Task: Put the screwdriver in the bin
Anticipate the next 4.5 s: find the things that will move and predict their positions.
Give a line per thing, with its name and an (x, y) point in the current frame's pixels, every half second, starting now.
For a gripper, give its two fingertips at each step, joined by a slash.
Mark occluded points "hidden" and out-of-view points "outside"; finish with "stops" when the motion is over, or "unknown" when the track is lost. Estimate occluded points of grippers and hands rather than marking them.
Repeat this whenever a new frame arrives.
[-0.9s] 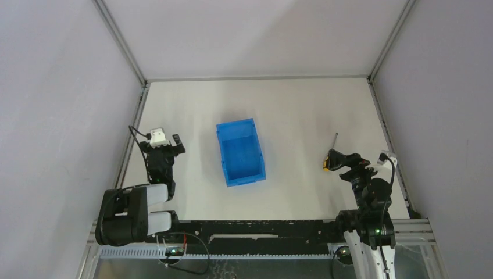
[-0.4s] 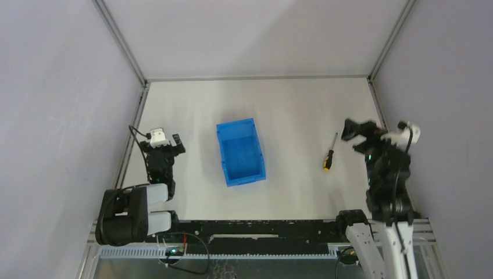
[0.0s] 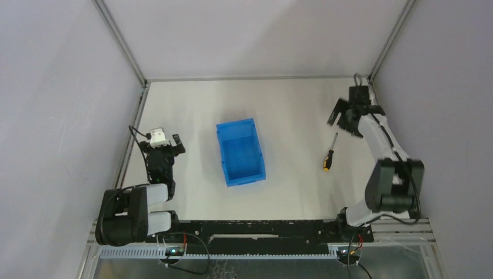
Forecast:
screwdriver with black and yellow handle: (330, 153) (330, 153) (343, 130) (302, 132) (242, 148) (242, 163) stops
right gripper: (329, 123)/(341, 128) (328, 153)/(333, 154) (340, 131)/(344, 132) (300, 134)/(305, 133) (240, 146)/(244, 145) (239, 164)/(245, 162) (234, 164)/(243, 160) (258, 160)/(269, 159) (292, 156)/(305, 158) (311, 166)/(324, 170)

